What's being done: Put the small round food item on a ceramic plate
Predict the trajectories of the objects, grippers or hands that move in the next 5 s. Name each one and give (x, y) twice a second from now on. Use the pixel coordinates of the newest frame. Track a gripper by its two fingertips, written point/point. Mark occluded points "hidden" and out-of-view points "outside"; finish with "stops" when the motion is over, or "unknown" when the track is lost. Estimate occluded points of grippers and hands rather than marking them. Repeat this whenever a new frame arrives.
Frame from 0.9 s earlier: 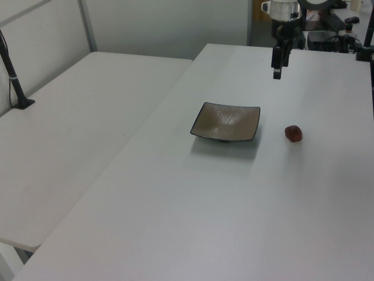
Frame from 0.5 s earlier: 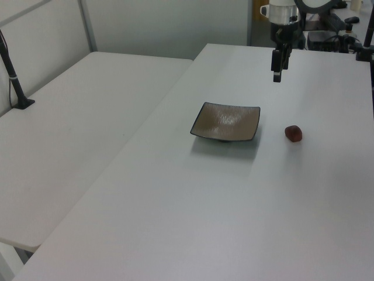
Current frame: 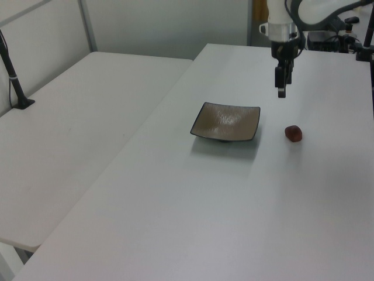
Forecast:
small reddish-brown food item: (293, 133) (293, 133) (293, 133) (293, 134) (287, 129) (274, 108) (256, 98) (236, 107) (236, 118) (236, 124) (236, 125)
gripper: (288, 84)/(282, 97) (291, 114)/(280, 126) (300, 127)/(278, 136) (302, 133)/(281, 142) (295, 138)/(290, 140) (283, 113)/(280, 115) (259, 99)/(255, 101) (238, 110)/(229, 113) (242, 105)/(223, 111) (267, 93)/(258, 106) (290, 60)/(286, 70)

